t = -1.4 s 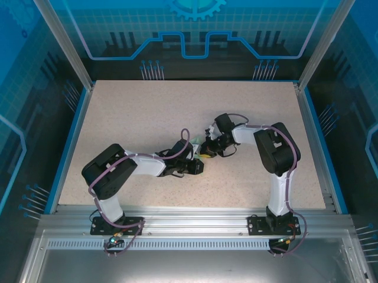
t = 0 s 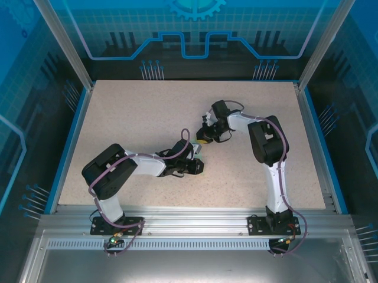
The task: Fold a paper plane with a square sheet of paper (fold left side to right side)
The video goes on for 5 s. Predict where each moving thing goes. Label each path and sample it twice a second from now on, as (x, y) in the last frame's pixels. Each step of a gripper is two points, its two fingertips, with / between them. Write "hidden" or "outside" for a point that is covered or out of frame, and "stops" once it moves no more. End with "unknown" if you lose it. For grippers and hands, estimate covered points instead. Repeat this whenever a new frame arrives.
green paper plane: (196, 153) (196, 153) (195, 153) (195, 153) (196, 153) (200, 153) (204, 152) (209, 152) (209, 152) (208, 148) (212, 125)
robot's left gripper: (200, 168)/(202, 169) (200, 168)/(202, 169) (197, 169)/(202, 170) (172, 143)/(185, 142) (149, 152)/(165, 148) (148, 153)/(163, 149) (146, 153)/(163, 149) (146, 152)/(166, 148) stops
robot's right gripper: (196, 141)/(197, 141) (195, 130)/(196, 130) (201, 124)/(205, 125) (205, 140)/(216, 140) (197, 155)/(203, 154) (202, 149)/(202, 149) (213, 153)/(219, 155) (208, 159)/(217, 159) (207, 160)/(213, 160) (208, 159)/(209, 159) (212, 128)/(213, 128)

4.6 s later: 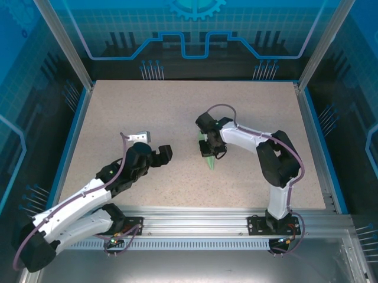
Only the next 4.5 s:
green paper plane: (207, 147) (213, 120) (210, 121) stops
robot's left gripper: (147, 150)/(167, 147) (147, 151)/(167, 150) (155, 155)/(174, 159) (157, 155)/(176, 161) (157, 155)/(176, 160) (152, 146)/(172, 151) (128, 134)/(151, 135) (118, 141)/(140, 141) (123, 138)/(143, 138) (122, 131)/(142, 131)
robot's right gripper: (208, 155)/(209, 154) (211, 126)/(212, 126) (209, 129)/(211, 129) (208, 130)/(212, 129) (205, 126)/(213, 125) (214, 120)/(235, 116) (255, 142)/(277, 143) (250, 136)/(271, 135) (245, 132)/(264, 130) (244, 131)/(264, 128)

